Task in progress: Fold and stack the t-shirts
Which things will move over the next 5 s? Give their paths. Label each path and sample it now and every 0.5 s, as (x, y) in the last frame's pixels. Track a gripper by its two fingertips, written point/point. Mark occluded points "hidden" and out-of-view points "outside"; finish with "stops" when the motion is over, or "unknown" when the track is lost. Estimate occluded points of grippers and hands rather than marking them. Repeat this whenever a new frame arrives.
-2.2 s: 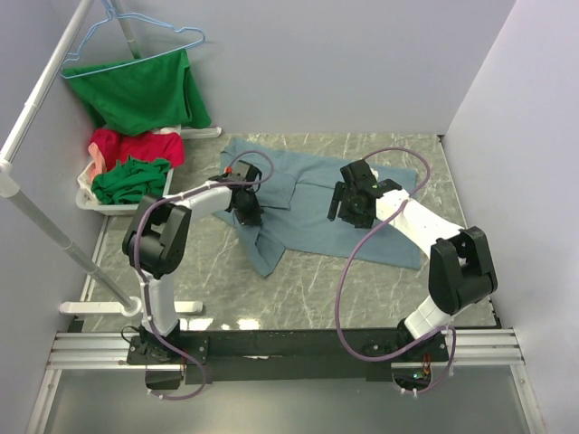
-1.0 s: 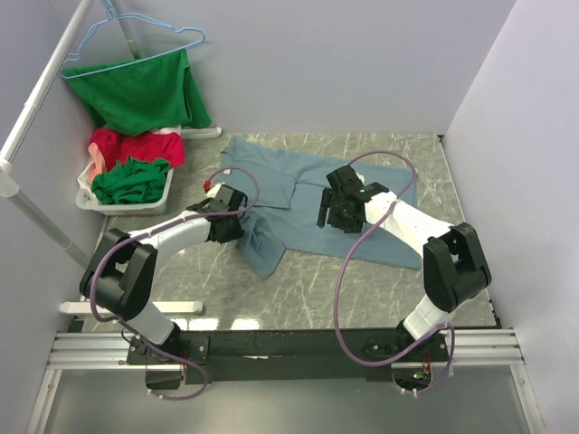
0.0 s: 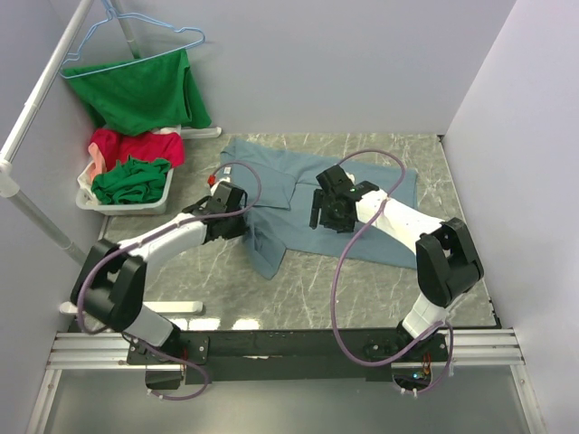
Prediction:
robot's left gripper: (245, 231)/(245, 231) (257, 227)/(257, 227) (268, 227)/(269, 227) (261, 215)/(267, 215) (259, 223)/(265, 223) (256, 224)/(262, 223) (260, 226)/(266, 226) (265, 225)/(269, 225) (268, 223)/(268, 223) (255, 199)/(255, 199) (257, 216)/(265, 215)

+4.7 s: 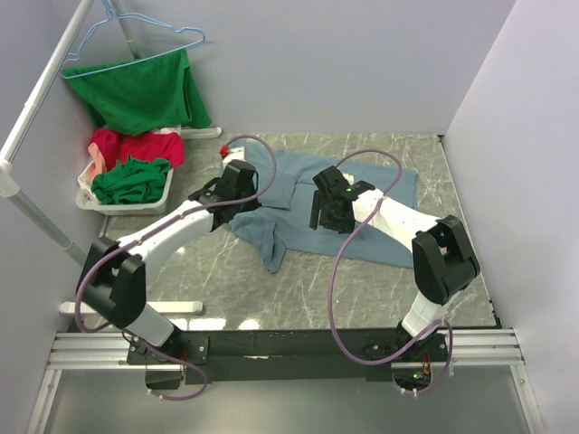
blue-grey t-shirt: (315, 206) (315, 206) (315, 206) (315, 206) (313, 207) (311, 209) (308, 212) stops
robot's left gripper: (254, 200)/(256, 200) (260, 218)/(268, 217) (264, 223)/(272, 222) (271, 222)/(272, 222) (258, 216)/(258, 216) (223, 239)/(223, 239) (212, 257)/(212, 257) (212, 259)/(212, 259) (211, 259)/(211, 259) (208, 258)/(208, 258) (207, 257)/(207, 257)
robot's right gripper: (316, 228)/(338, 231) (316, 228)/(338, 231) (316, 228)/(338, 232) (317, 228)/(339, 232) (323, 231)/(346, 235) (373, 243)/(394, 254) (398, 252)/(418, 266) (400, 263)/(414, 274) (405, 266)/(413, 274) (407, 258)/(410, 261) (408, 256)/(408, 256)

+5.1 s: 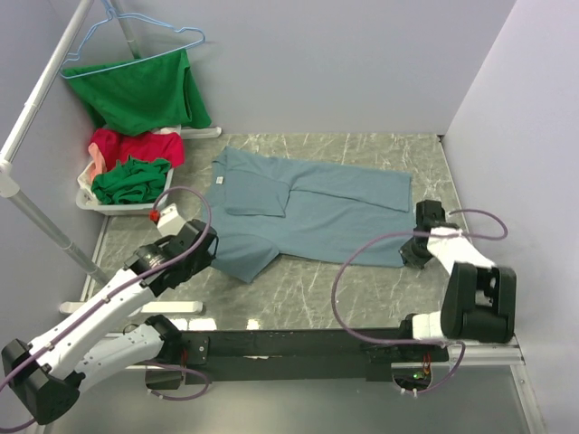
blue-grey t-shirt: (304, 214) (302, 218) (301, 211) (301, 203) (301, 199) stops
robot's left gripper: (205, 255)/(205, 255) (201, 256)/(201, 256) (201, 216)/(201, 216) (208, 191)/(208, 191) (214, 177)/(214, 177) (208, 170)/(216, 165) (204, 174)/(220, 166) (241, 195)/(254, 189) (244, 212)/(256, 207) (242, 218)/(251, 215) (247, 207)/(247, 207)
robot's right gripper: (407, 263)/(407, 263) (406, 266)/(406, 266) (407, 243)/(407, 243) (403, 230)/(403, 230) (401, 219)/(401, 219) (398, 207)/(405, 216) (403, 200)/(413, 212) (397, 210)/(408, 221) stops

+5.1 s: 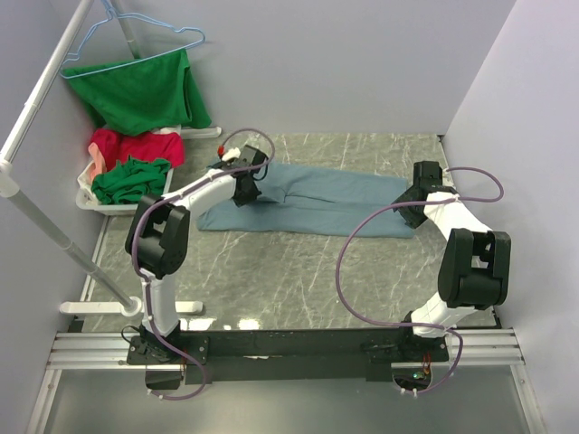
blue-grey t-shirt: (301, 197) (301, 197) (301, 197) (301, 197) (301, 198) (298, 202) (293, 213) (298, 220) (304, 226) (308, 226) (308, 226)
robot's left gripper: (248, 201)/(248, 201) (265, 176)/(265, 176) (268, 170)/(280, 168) (249, 174)/(267, 168) (239, 207)/(256, 200) (232, 193)/(250, 186) (228, 187)/(245, 180) (239, 189)/(256, 181) (257, 170)/(273, 162) (272, 151)/(289, 142) (255, 123)/(274, 114)
robot's right gripper: (397, 212)/(406, 222) (397, 209)/(406, 219) (395, 211)/(405, 221) (378, 206)/(395, 218) (369, 215)/(383, 224) (359, 229)/(374, 237) (336, 259)/(352, 265) (328, 279)/(345, 285) (310, 292)/(327, 295) (300, 302)/(318, 302) (314, 263)/(342, 264)

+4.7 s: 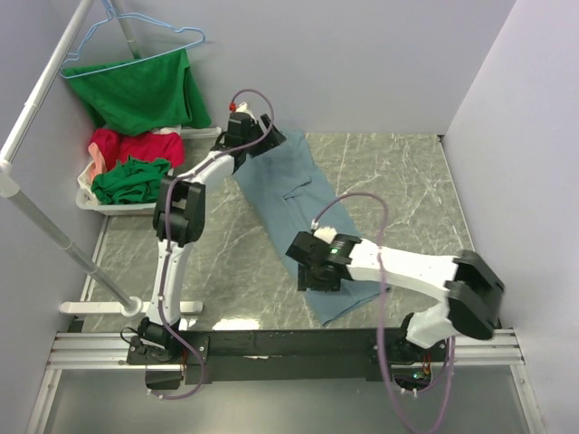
blue-grey t-shirt: (308, 226) (308, 226) (308, 226) (308, 226) (294, 233) (276, 240) (275, 242) (276, 234) (274, 227) stops
robot's left gripper: (269, 147)/(286, 139) (245, 146)/(266, 136) (238, 175)/(260, 166) (237, 176)/(259, 167) (236, 175)/(258, 166) (251, 170)/(272, 162) (266, 184)/(286, 179) (272, 173)/(293, 168) (265, 163)/(284, 156) (237, 169)/(256, 161) (220, 251)/(233, 245)
robot's right gripper: (304, 288)/(323, 289) (318, 254)/(347, 253) (319, 257)/(346, 254) (318, 268)/(344, 263) (293, 286)/(317, 278) (256, 299)/(281, 292) (284, 288)/(312, 287) (313, 255)/(340, 263) (322, 255)/(348, 262) (310, 288)/(331, 293) (300, 298)/(313, 300)

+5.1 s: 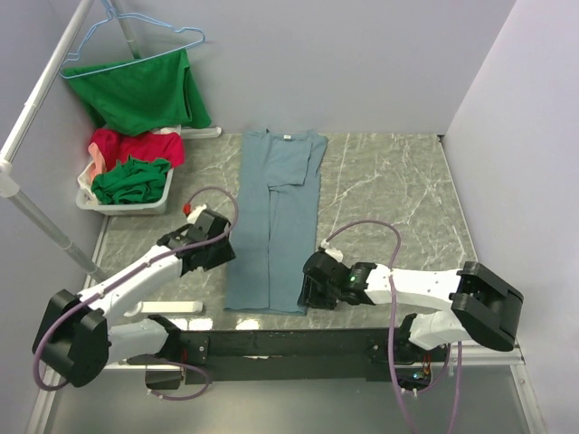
blue-grey t-shirt: (274, 224) (274, 224) (274, 224) (276, 226) (283, 237) (285, 237) (284, 220) (284, 208) (284, 205) stops
robot's left gripper: (220, 261)/(232, 256) (223, 298)/(232, 294) (222, 308)/(230, 305) (233, 309)/(233, 309) (245, 330)/(245, 330) (246, 321)/(246, 321) (242, 278)/(242, 278) (251, 225)/(251, 225) (248, 208)/(248, 208) (234, 170)/(244, 165) (225, 219)/(239, 214)
robot's right gripper: (299, 302)/(311, 305) (294, 306)/(306, 308) (292, 306)/(303, 308) (303, 312)/(303, 312) (322, 325)/(322, 325) (325, 320)/(325, 320) (323, 279)/(323, 279) (323, 235)/(323, 235) (316, 213)/(316, 213) (324, 173)/(341, 179) (332, 215)/(349, 220)

